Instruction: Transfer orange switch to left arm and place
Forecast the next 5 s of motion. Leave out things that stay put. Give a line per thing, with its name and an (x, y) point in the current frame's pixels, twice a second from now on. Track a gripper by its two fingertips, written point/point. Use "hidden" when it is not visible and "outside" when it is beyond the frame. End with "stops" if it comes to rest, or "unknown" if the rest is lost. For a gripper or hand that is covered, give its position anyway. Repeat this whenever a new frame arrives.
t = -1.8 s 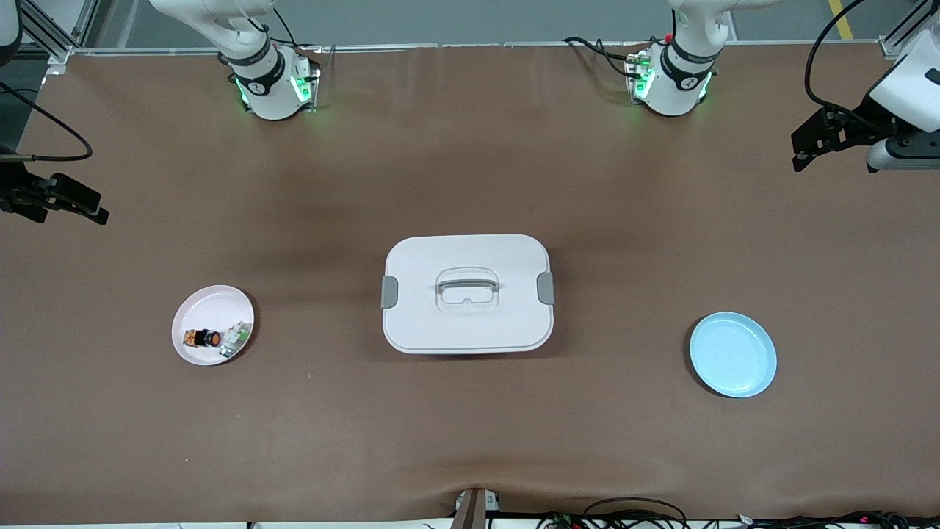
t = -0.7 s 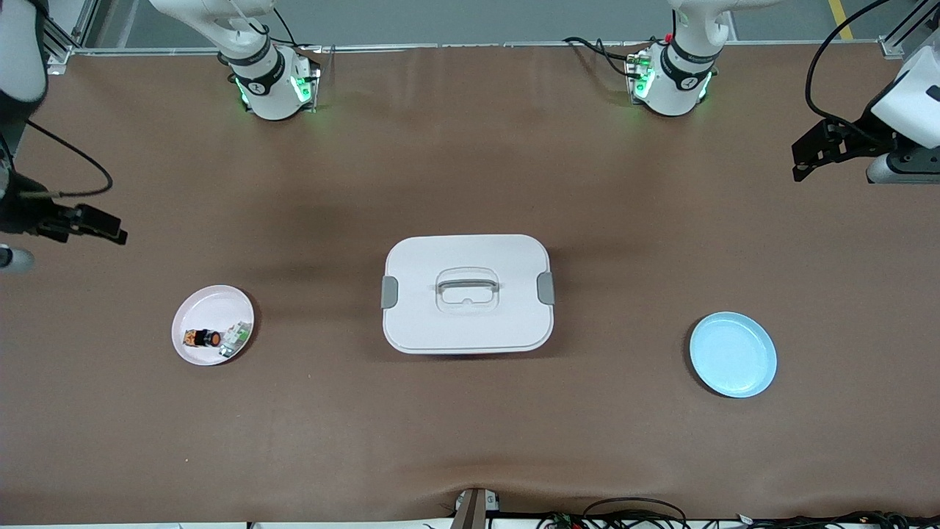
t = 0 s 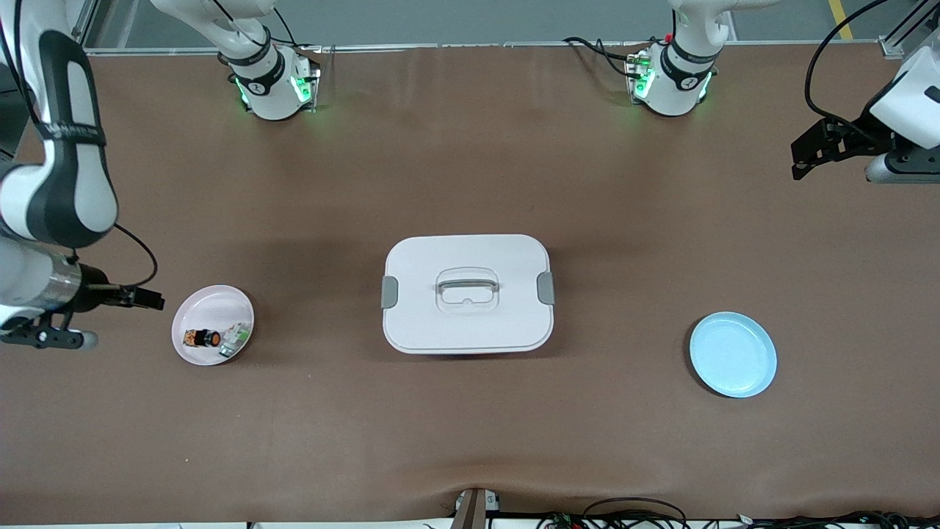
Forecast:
orange and black switch: (203, 338) (203, 338) (203, 338) (203, 338) (203, 338) (203, 338) (204, 335) (205, 316) (231, 303) (258, 290) (292, 277)
robot's left gripper: (797, 175)/(864, 176) (796, 174)/(863, 176) (796, 174)/(862, 175) (795, 173)/(861, 175) (792, 174)/(858, 176) (789, 176)/(855, 177) (787, 176)/(853, 178) (787, 176)/(852, 178) (780, 179)/(845, 182) (767, 182)/(831, 187) (711, 174)/(772, 186)
robot's right gripper: (114, 300)/(159, 304) (155, 320)/(195, 325) (167, 327)/(205, 331) (177, 333)/(213, 338) (181, 337)/(217, 340) (187, 339)/(214, 340) (189, 335)/(216, 336) (187, 315)/(215, 314) (204, 305)/(228, 306) (252, 285)/(273, 293) (288, 270)/(304, 287)

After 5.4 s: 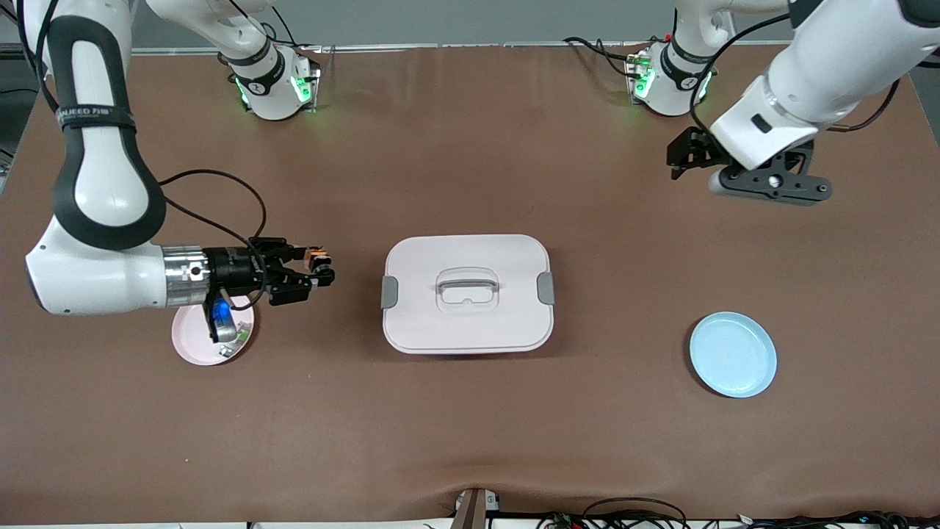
orange and black switch: (319, 264) (375, 254) (425, 243) (469, 233) (477, 227) (478, 227) (477, 228) (477, 228) (480, 225) (483, 222) (496, 226)
robot's left gripper: (675, 174)/(732, 182) (625, 176)/(679, 178) (569, 171)/(622, 168) (544, 188)/(596, 186) (522, 198)/(572, 209) (506, 212)/(554, 224) (489, 217)/(532, 229) (471, 219)/(511, 231) (462, 222)/(486, 229) (467, 224)/(483, 229) (471, 223)/(487, 227)
robot's right gripper: (319, 253)/(333, 276) (373, 243)/(384, 274) (436, 231)/(445, 265) (470, 223)/(477, 257) (477, 217)/(484, 251) (478, 217)/(485, 251) (478, 218)/(485, 253) (479, 218)/(485, 252) (485, 213)/(492, 247) (485, 213)/(492, 247) (481, 206)/(491, 251)

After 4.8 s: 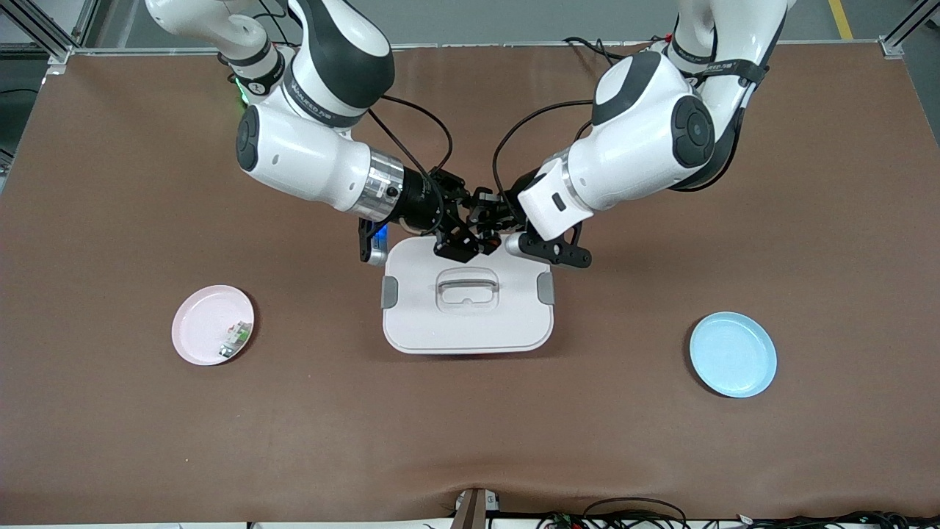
orange and black switch: (485, 220) (520, 239) (556, 258) (608, 288) (656, 312) hidden hidden hidden hidden hidden (733, 366)
robot's left gripper: (469, 222)/(485, 227) (474, 223)/(490, 227) (525, 243)/(541, 246) (593, 276)/(609, 280) (654, 302)/(669, 309) (706, 323)/(720, 334) (727, 347)/(735, 360) (745, 351)/(750, 366) (738, 352)/(741, 367) (740, 344)/(747, 380) (749, 345)/(762, 388)
robot's right gripper: (485, 210)/(493, 248) (477, 211)/(485, 257) (413, 218)/(432, 257) (320, 232)/(352, 256) (216, 258)/(255, 268) (116, 270)/(163, 272) (56, 248)/(109, 250) (39, 240)/(96, 240) (43, 214)/(99, 214) (43, 187)/(98, 187) (33, 193)/(88, 194)

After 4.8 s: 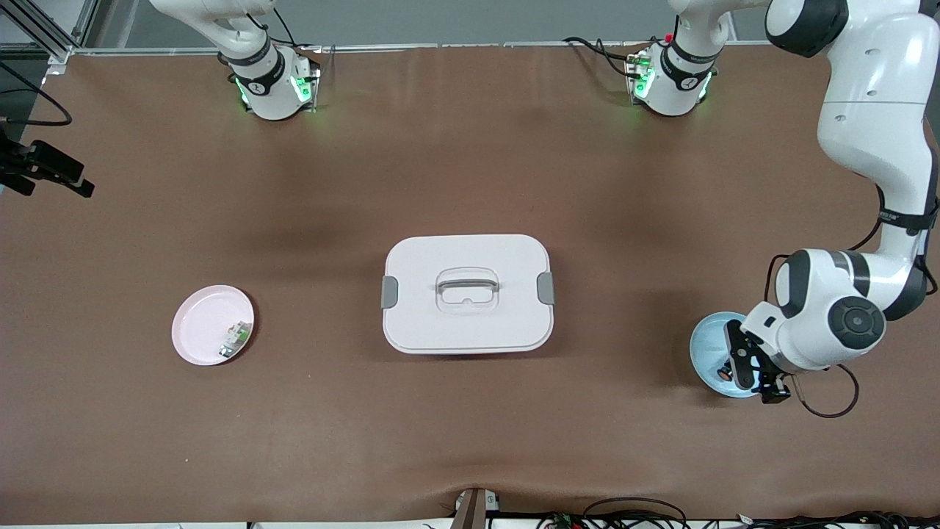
robot's left gripper: (747, 347)/(757, 389) (757, 332)/(788, 372) (788, 323)/(841, 349) (811, 300)/(872, 296) (838, 271)/(900, 259) (833, 210)/(896, 198) (832, 179)/(896, 167) (803, 167)/(867, 160) (808, 157)/(872, 153) stops
robot's right gripper: (35, 191)/(90, 192) (34, 195)/(89, 197) (39, 196)/(94, 197) (32, 200)/(89, 201) (15, 190)/(75, 191) stops

